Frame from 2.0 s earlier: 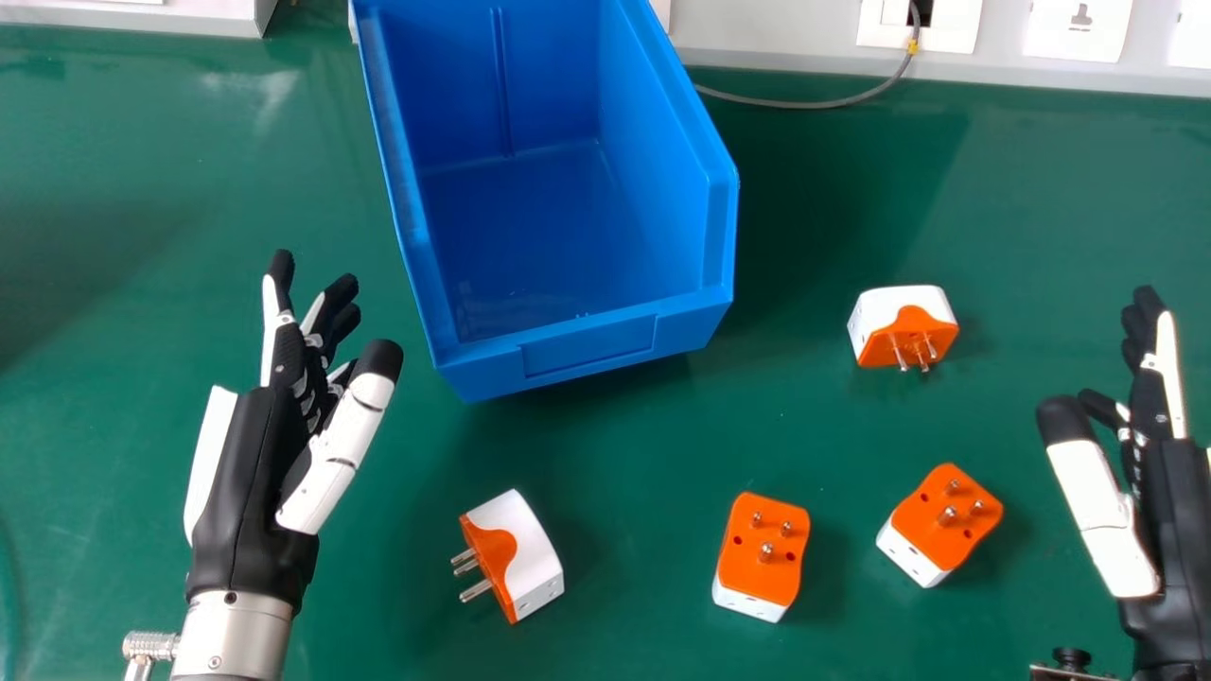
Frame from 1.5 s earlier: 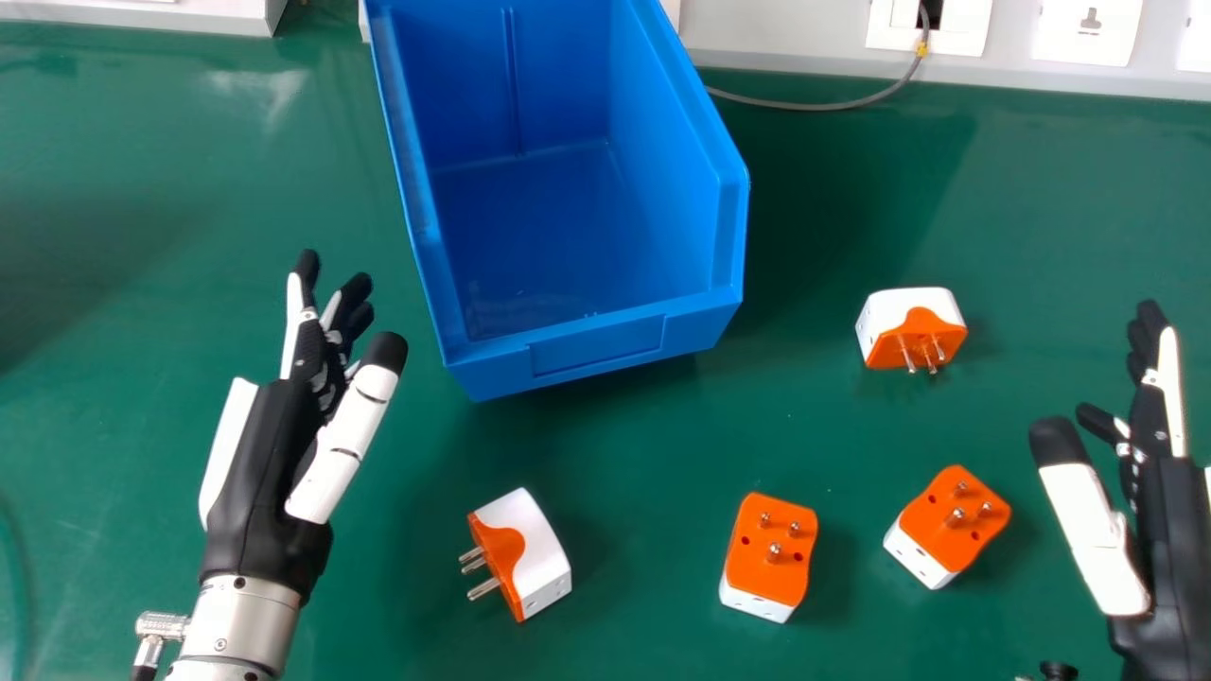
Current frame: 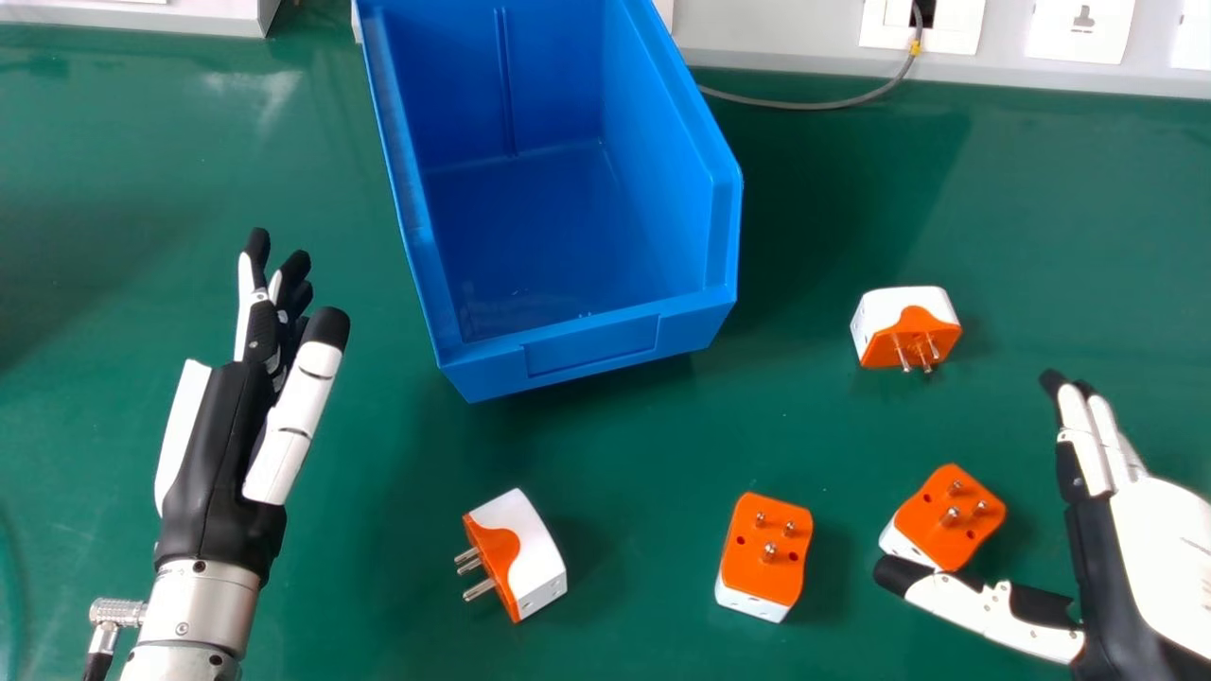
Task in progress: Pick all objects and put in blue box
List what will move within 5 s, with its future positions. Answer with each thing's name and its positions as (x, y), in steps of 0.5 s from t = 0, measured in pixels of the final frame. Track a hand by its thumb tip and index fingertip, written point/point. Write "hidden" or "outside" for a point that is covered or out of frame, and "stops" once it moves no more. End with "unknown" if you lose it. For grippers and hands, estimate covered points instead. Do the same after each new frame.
orange and white plug adapter: (942, 524) (942, 524) (938, 521) (934, 517) (931, 512) (929, 507) stops
left robot hand: (333, 316)/(259, 236) (327, 322)/(255, 241) (318, 323)/(244, 241) (314, 323)/(242, 239) (310, 321)/(240, 235) (304, 317)/(237, 231) (299, 314)/(235, 227) (303, 314)/(240, 230) (309, 316)/(246, 233) stops
right robot hand: (882, 569)/(1048, 376) (879, 557)/(1023, 410) (861, 554)/(1000, 416) (856, 554)/(988, 407) (864, 572)/(980, 413) (875, 593)/(974, 423) (885, 615)/(967, 433) (888, 607)/(962, 428) (892, 597)/(959, 422) (895, 586)/(956, 416) (891, 586)/(948, 418)

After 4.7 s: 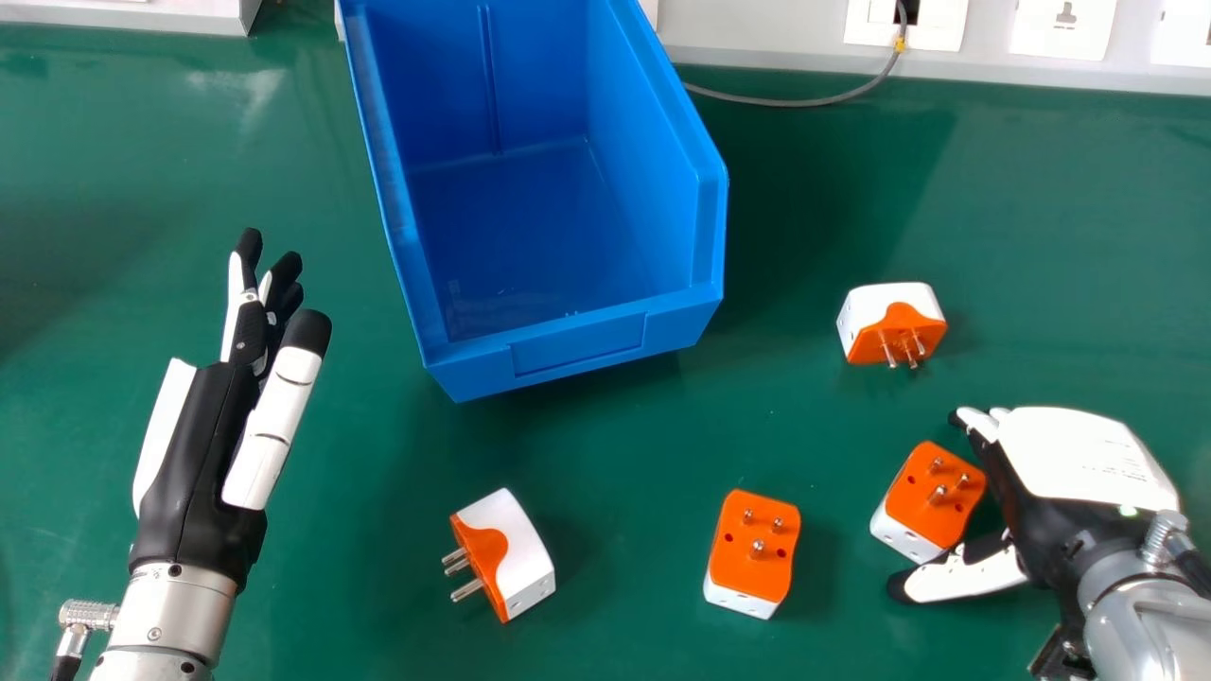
orange and white plug adapter: (927, 501) (927, 501) (927, 501) (930, 493) (929, 498) (926, 513) (950, 515) (961, 424) (901, 318) (745, 248) (651, 219)
left robot hand: (314, 318)/(252, 236) (316, 318)/(255, 236) (324, 318)/(263, 238) (324, 314)/(264, 236) (324, 313)/(266, 235) (325, 316)/(267, 236) (324, 316)/(265, 238) (324, 314)/(265, 238) (324, 310)/(263, 235) (329, 308)/(271, 233) (337, 308)/(280, 231)
right robot hand: (893, 586)/(954, 416) (889, 586)/(944, 420) (887, 585)/(935, 420) (904, 564)/(933, 425) (911, 569)/(928, 435) (912, 589)/(921, 448) (931, 594)/(950, 450) (935, 509)/(967, 352) (872, 411)/(906, 236) (717, 339)/(745, 163) (641, 303)/(640, 142)

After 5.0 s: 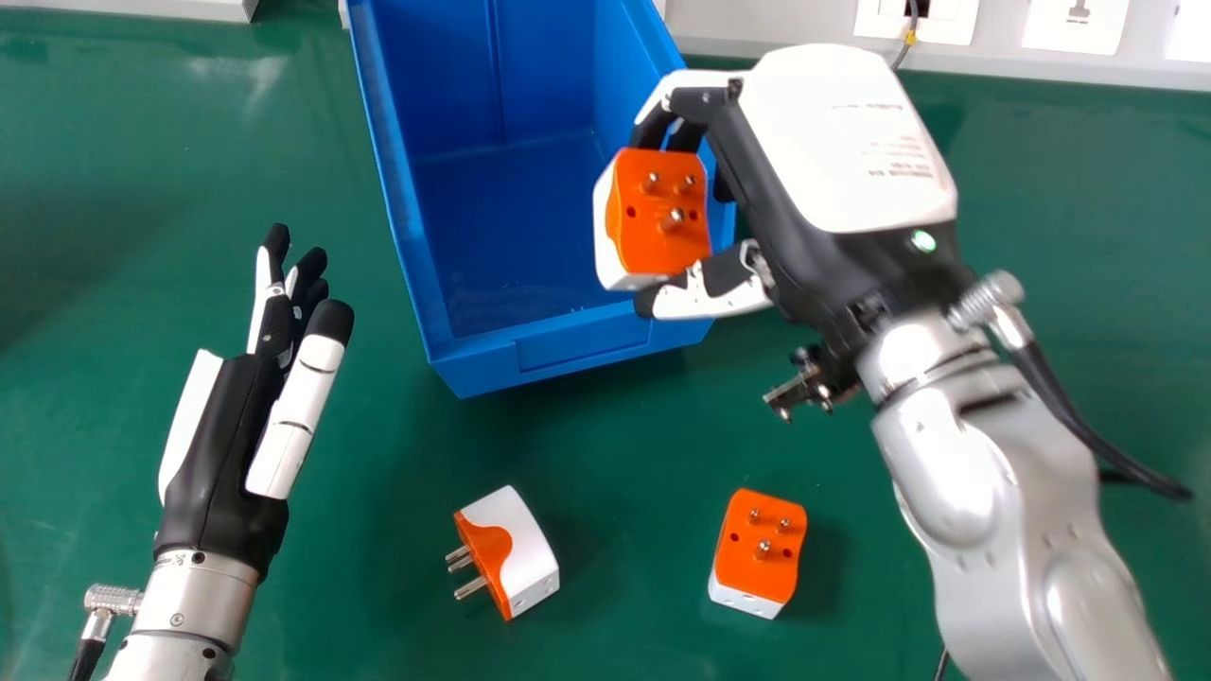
orange and white plug adapter: (651, 219) (615, 148) (577, 170) (543, 193) (534, 173) (526, 178) (525, 187) (554, 204) (607, 253) stops
left robot hand: (337, 308)/(280, 231) (342, 301)/(293, 221) (351, 298)/(306, 221) (352, 297)/(308, 227) (350, 299)/(307, 231) (349, 299)/(307, 222) (354, 297)/(310, 220) (354, 300)/(309, 223) (354, 304)/(312, 231) (354, 303)/(312, 230) (360, 298)/(321, 226)
right robot hand: (641, 303)/(640, 142) (611, 225)/(605, 74) (586, 238)/(563, 101) (568, 258)/(528, 127) (559, 237)/(516, 106) (553, 240)/(506, 110) (553, 248)/(504, 119) (571, 245)/(518, 109) (572, 225)/(493, 34) (559, 216)/(481, 14) (546, 239)/(475, 3)

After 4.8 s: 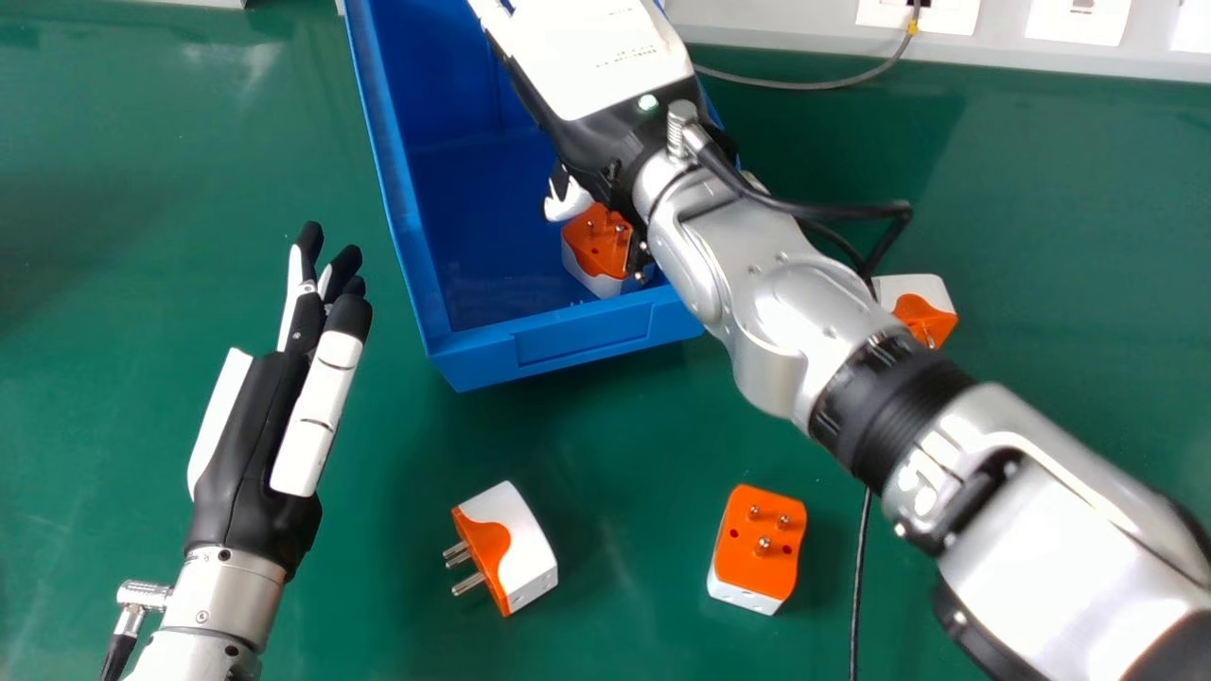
right robot hand: (551, 210)/(473, 2) (539, 284)/(479, 4) (595, 374)/(602, 88) (651, 463)/(725, 172) (740, 485)/(857, 212) (822, 451)/(926, 200) (869, 431)/(930, 198) (905, 423)/(923, 213) (930, 409)/(905, 216) (932, 395)/(884, 217) (920, 407)/(862, 248)

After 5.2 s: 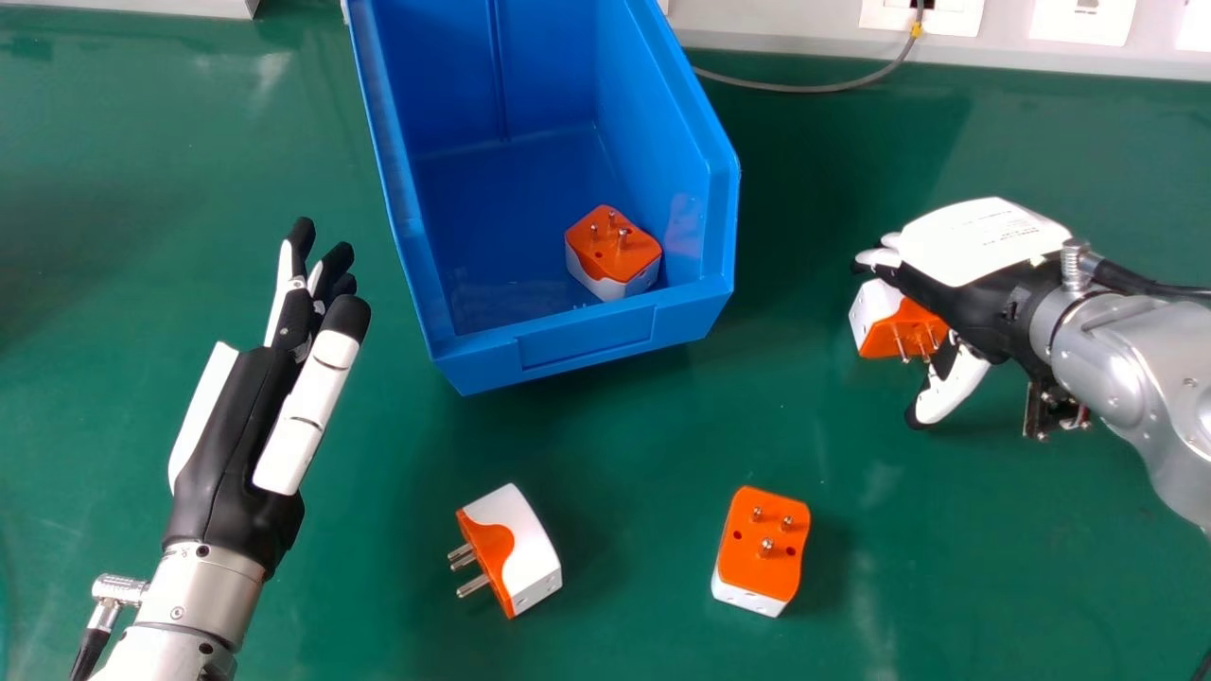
left robot hand: (354, 303)/(305, 223) (346, 299)/(294, 218) (339, 295)/(284, 212) (331, 298)/(280, 213) (324, 301)/(276, 214) (307, 305)/(255, 221) (300, 304)/(246, 219) (295, 301)/(242, 218) (283, 299)/(233, 218) stops
right robot hand: (914, 418)/(853, 267) (916, 417)/(858, 271) (918, 416)/(863, 274) (917, 408)/(867, 268) (916, 399)/(870, 261) (909, 407)/(862, 277) (914, 401)/(866, 278) (921, 398)/(874, 276) (926, 391)/(884, 275) (930, 389)/(893, 273) (933, 387)/(903, 271)

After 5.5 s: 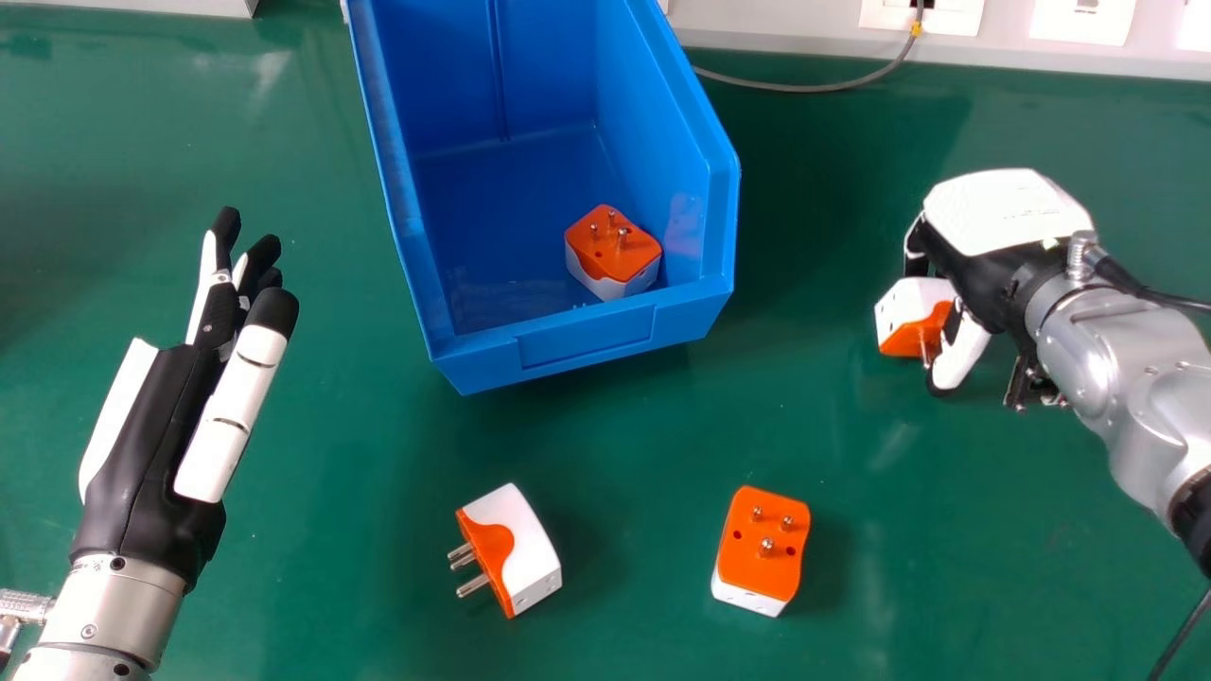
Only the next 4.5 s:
orange and white plug adapter: (607, 253) (607, 253) (607, 253) (607, 253) (607, 253) (607, 253) (620, 251) (641, 246) (662, 244) (657, 242)
orange and white plug adapter: (925, 320) (928, 302) (921, 294) (861, 327) (762, 348) (648, 309) (601, 250) (600, 178) (626, 193) (617, 204)
blue plastic box: (541, 185) (541, 185) (541, 185) (541, 185) (541, 185) (541, 185) (551, 183) (568, 180) (585, 178) (579, 178)
left robot hand: (280, 297)/(229, 214) (282, 296)/(231, 212) (286, 294)/(236, 210) (299, 291)/(250, 211) (306, 291)/(260, 209) (310, 288)/(265, 206) (314, 289)/(269, 206) stops
right robot hand: (937, 386)/(912, 269) (935, 372)/(917, 250) (923, 369)/(909, 240) (864, 407)/(837, 270) (771, 428)/(735, 291) (664, 386)/(618, 253) (621, 325)/(578, 194) (623, 252)/(588, 121) (636, 244)/(605, 132) (623, 253)/(598, 146)

